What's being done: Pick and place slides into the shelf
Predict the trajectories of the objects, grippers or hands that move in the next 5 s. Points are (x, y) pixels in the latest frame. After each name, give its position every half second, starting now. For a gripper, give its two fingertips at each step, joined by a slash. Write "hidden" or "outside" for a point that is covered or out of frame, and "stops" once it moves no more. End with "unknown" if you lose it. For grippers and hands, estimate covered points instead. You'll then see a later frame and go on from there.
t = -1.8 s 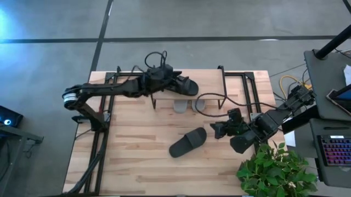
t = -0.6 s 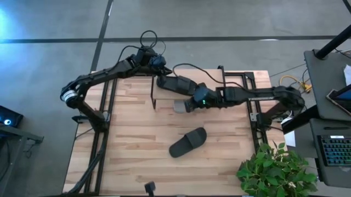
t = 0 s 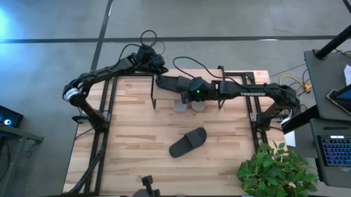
robot's left gripper: (171, 67)/(171, 67) (172, 73)/(172, 73) (175, 78)/(175, 78) (172, 74)/(172, 74) (175, 78)/(175, 78) (178, 81)/(178, 81) (172, 72)/(172, 72) (170, 76)/(170, 76) (174, 81)/(174, 81) (175, 81)/(175, 81) (175, 90)/(175, 90)
robot's right gripper: (186, 95)/(186, 95) (188, 85)/(188, 85) (191, 72)/(191, 72) (188, 83)/(188, 83) (186, 80)/(186, 80) (188, 75)/(188, 75) (190, 78)/(190, 78) (189, 79)/(189, 79) (187, 76)/(187, 76) (190, 77)/(190, 77) (207, 104)/(207, 104)

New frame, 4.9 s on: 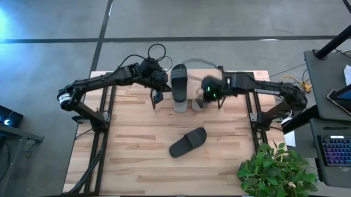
robot's left gripper: (174, 89)/(174, 89) (178, 103)/(178, 103) (163, 115)/(163, 115) (145, 116)/(145, 116) (139, 115)/(139, 115) (138, 116)/(138, 116) (143, 118)/(143, 118) (143, 117)/(143, 117) (143, 117)/(143, 117) (146, 117)/(146, 117) (146, 118)/(146, 118)
robot's right gripper: (203, 98)/(203, 98) (208, 123)/(210, 120) (199, 137)/(203, 132) (186, 148)/(191, 143) (185, 157)/(190, 152) (193, 160)/(198, 155) (191, 156)/(196, 151) (186, 143)/(192, 140) (185, 142)/(191, 139) (186, 145)/(192, 141) (187, 142)/(193, 138)

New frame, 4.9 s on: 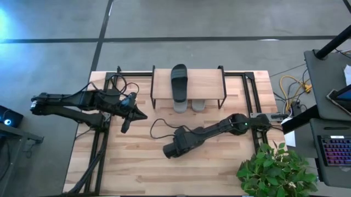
black slide sandal: (187, 142) (187, 141) (187, 141) (187, 140) (184, 140) (182, 132) (185, 113) (191, 100) (197, 92) (204, 84) (203, 83)
robot's left gripper: (146, 118)/(146, 118) (146, 118)/(146, 118) (146, 118)/(146, 118) (144, 117)/(144, 117) (141, 116)/(141, 116) (139, 115)/(139, 115) (139, 115)/(139, 115) (138, 115)/(138, 115) (136, 114)/(136, 114) (139, 108)/(139, 108) (142, 104)/(142, 104)
robot's right gripper: (188, 143)/(193, 139) (190, 140)/(194, 138) (191, 138)/(192, 137) (190, 136)/(190, 136) (188, 133)/(188, 133) (186, 126)/(186, 126) (189, 106)/(189, 106) (195, 88)/(195, 88) (203, 82)/(203, 82) (206, 76)/(206, 75) (201, 73)/(201, 73)

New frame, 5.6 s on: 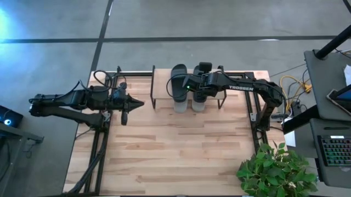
robot's right gripper: (201, 76)/(201, 76) (202, 80)/(202, 78) (202, 81)/(203, 76) (202, 85)/(204, 81) (200, 90)/(203, 86) (194, 100)/(197, 96) (190, 92)/(193, 88) (190, 94)/(193, 90) (190, 95)/(193, 91) (190, 97)/(193, 94) (199, 109)/(201, 105)

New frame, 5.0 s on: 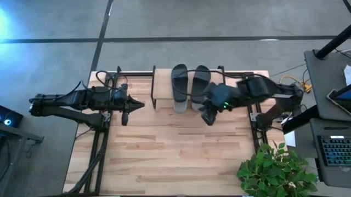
robot's left gripper: (143, 104)/(143, 104) (147, 109)/(147, 109) (145, 108)/(145, 108) (145, 108)/(145, 108) (144, 107)/(144, 107) (143, 104)/(143, 104) (146, 108)/(146, 108) (140, 106)/(140, 106) (138, 109)/(138, 109) (128, 106)/(128, 106) (123, 103)/(123, 103)
robot's right gripper: (199, 109)/(201, 105) (214, 102)/(216, 99) (226, 103)/(228, 102) (226, 106)/(227, 105) (233, 103)/(234, 102) (236, 101)/(237, 100) (234, 103)/(234, 101) (233, 107)/(232, 105) (237, 109)/(236, 107) (242, 107)/(241, 105) (239, 111)/(238, 109)

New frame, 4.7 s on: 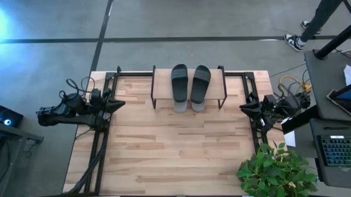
robot's right gripper: (241, 108)/(240, 107) (237, 113)/(236, 111) (232, 117)/(231, 115) (231, 118)/(230, 116) (230, 122)/(229, 120) (229, 119)/(228, 117) stops

